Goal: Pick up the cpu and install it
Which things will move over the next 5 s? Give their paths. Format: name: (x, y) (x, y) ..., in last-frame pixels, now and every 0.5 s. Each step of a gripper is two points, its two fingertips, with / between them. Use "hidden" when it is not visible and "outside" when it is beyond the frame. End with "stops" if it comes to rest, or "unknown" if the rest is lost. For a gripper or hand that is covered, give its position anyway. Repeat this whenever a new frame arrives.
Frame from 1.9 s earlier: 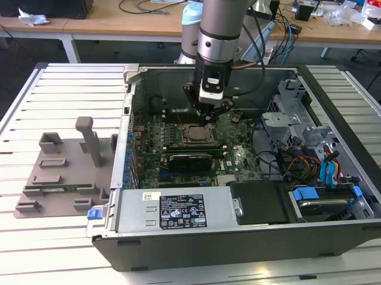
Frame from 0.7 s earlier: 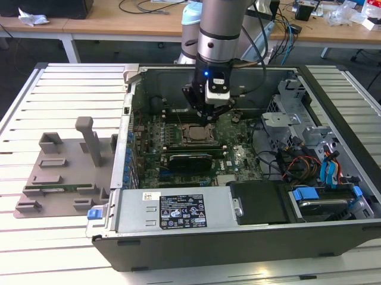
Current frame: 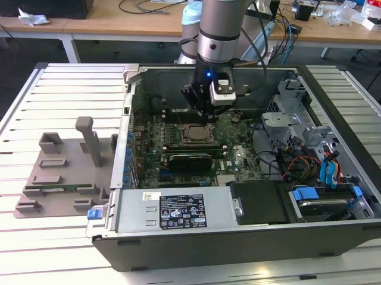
gripper: (204, 124)/(204, 124) (205, 124)/(205, 124) (205, 123)/(205, 123) (206, 123)/(205, 123) (206, 123)/(206, 123) (206, 123)/(206, 123) (203, 121)/(203, 121) (196, 121)/(196, 121) (190, 119)/(190, 119) (180, 119)/(180, 119) (175, 118)/(175, 118)

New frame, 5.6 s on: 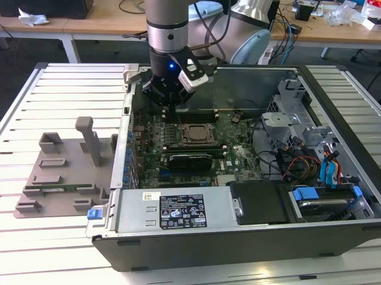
metal CPU socket lever: (179, 118) (179, 118) (179, 118) (179, 118) (179, 118) (188, 119) (194, 119) stops
gripper: (171, 116)/(171, 116) (170, 113)/(170, 113) (169, 110)/(169, 110) (170, 110)/(169, 110) (173, 110)/(173, 110) (180, 110)/(180, 110) (185, 110)/(185, 110) (190, 110)/(190, 110) (194, 110)/(193, 110) (194, 112)/(194, 112) (195, 113)/(194, 113)

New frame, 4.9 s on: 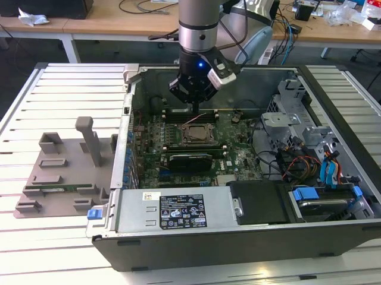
gripper: (195, 113)/(194, 113) (195, 113)/(195, 113) (195, 114)/(195, 114) (195, 115)/(194, 115) (195, 116)/(194, 116) (195, 117)/(194, 117) (194, 118)/(194, 118) (194, 120)/(194, 120) (190, 120)/(190, 120) stops

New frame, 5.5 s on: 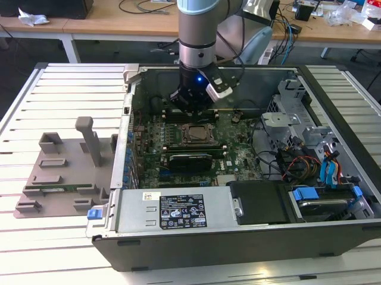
gripper: (194, 122)/(194, 122) (199, 123)/(199, 123) (203, 121)/(202, 121) (203, 120)/(203, 120) (203, 122)/(203, 122) stops

